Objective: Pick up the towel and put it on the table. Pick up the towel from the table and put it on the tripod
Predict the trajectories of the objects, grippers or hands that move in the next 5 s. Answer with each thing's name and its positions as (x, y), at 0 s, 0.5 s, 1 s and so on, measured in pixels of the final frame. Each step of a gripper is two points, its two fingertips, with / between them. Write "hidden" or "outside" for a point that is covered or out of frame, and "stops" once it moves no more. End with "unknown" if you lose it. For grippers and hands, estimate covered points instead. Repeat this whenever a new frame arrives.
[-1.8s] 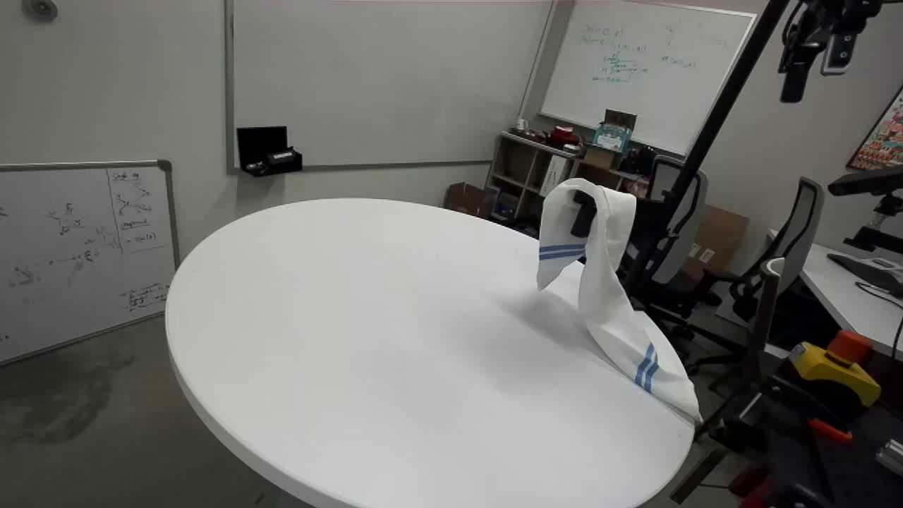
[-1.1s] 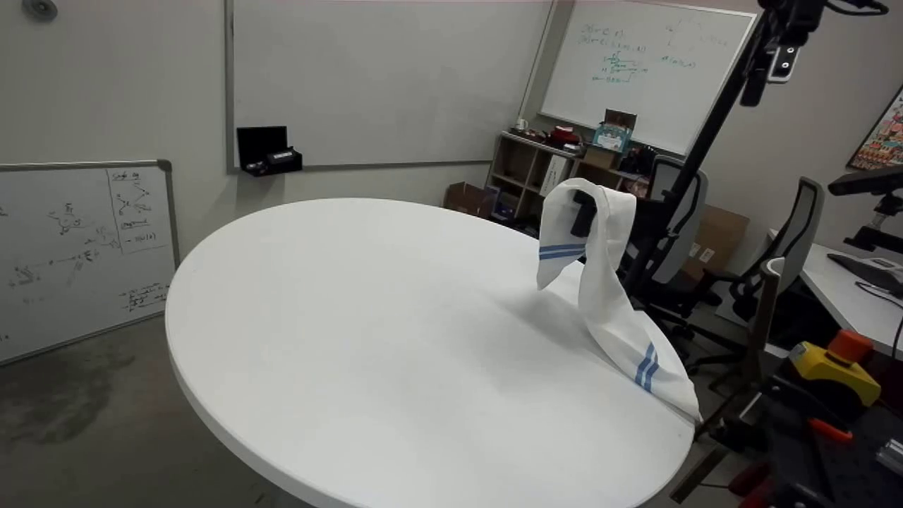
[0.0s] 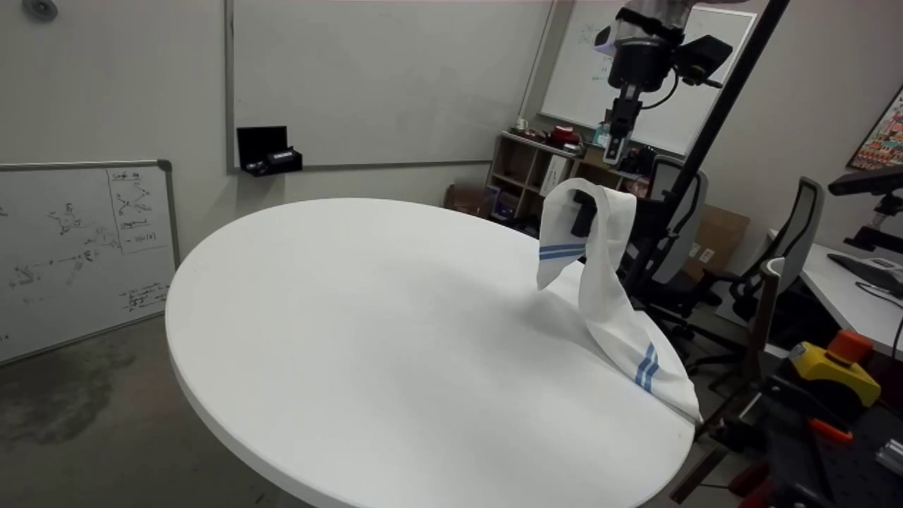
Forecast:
white towel with blue stripes: (611, 292) (611, 292) (611, 292) (611, 292) (610, 291) (590, 267) (594, 267) (606, 274) (614, 286) (607, 321) (600, 345)
gripper: (610, 166)/(609, 166) (601, 180)/(597, 181) (597, 192)/(595, 193) (596, 192)/(596, 192) (595, 190)/(595, 190) (602, 150)/(602, 150) (631, 122)/(631, 122) (667, 129)/(668, 128) (690, 157)/(691, 157) (674, 216)/(675, 216) (656, 252)/(661, 254)

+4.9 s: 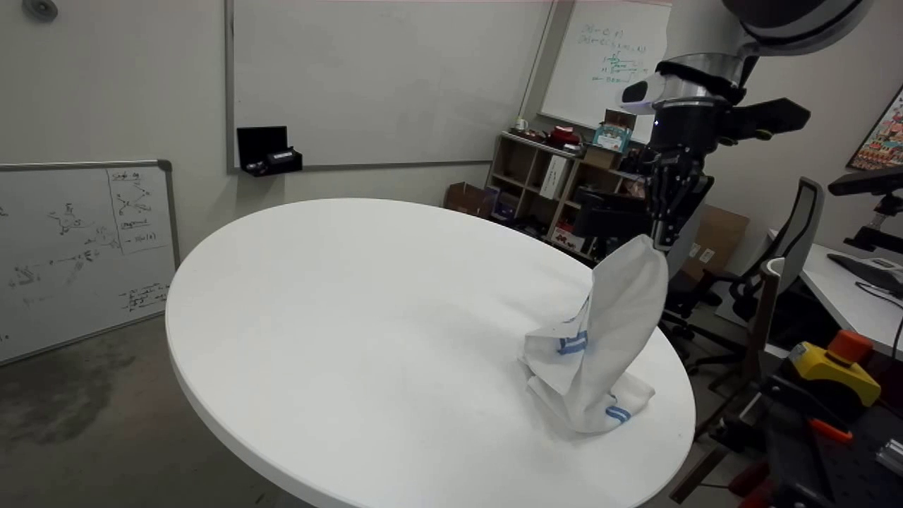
gripper: (658, 249)/(661, 250) (651, 256)/(670, 266) (657, 232)/(683, 242) (703, 213)/(726, 217) (710, 223)/(734, 228) (697, 246)/(724, 256) (670, 270)/(695, 291) (662, 283)/(686, 311) (663, 295)/(682, 320) (669, 311)/(675, 319) (668, 313)/(669, 314)

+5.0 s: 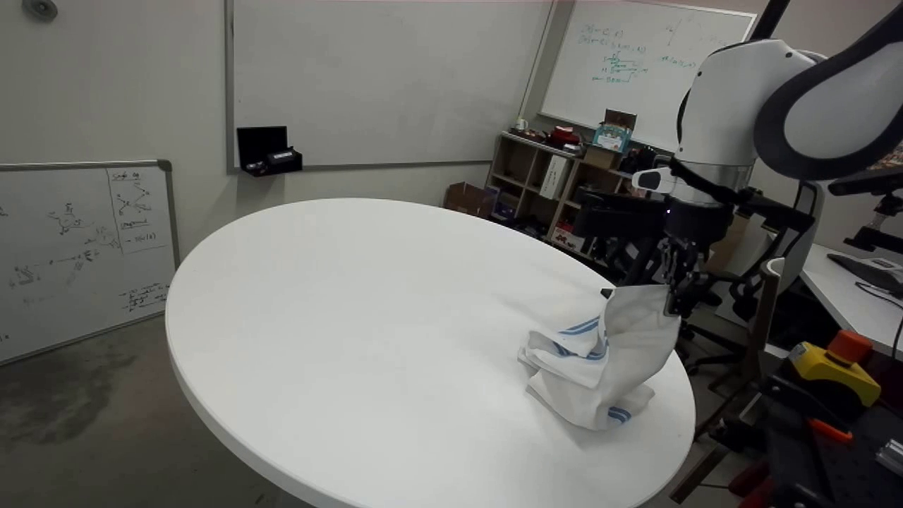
white towel with blue stripes: (602, 357) (606, 346) (630, 317) (646, 267) (650, 214) (625, 186) (601, 191) (590, 213) (579, 236) (571, 251) (571, 251)
gripper: (668, 313)/(669, 314) (677, 287)/(677, 288) (702, 229)/(703, 229) (716, 165)/(717, 165) (708, 92)/(708, 91) (672, 72)/(672, 71) (632, 82)/(631, 81) (622, 100)/(614, 92) (628, 103)/(609, 83) (630, 95)/(612, 70) (642, 91)/(632, 60)

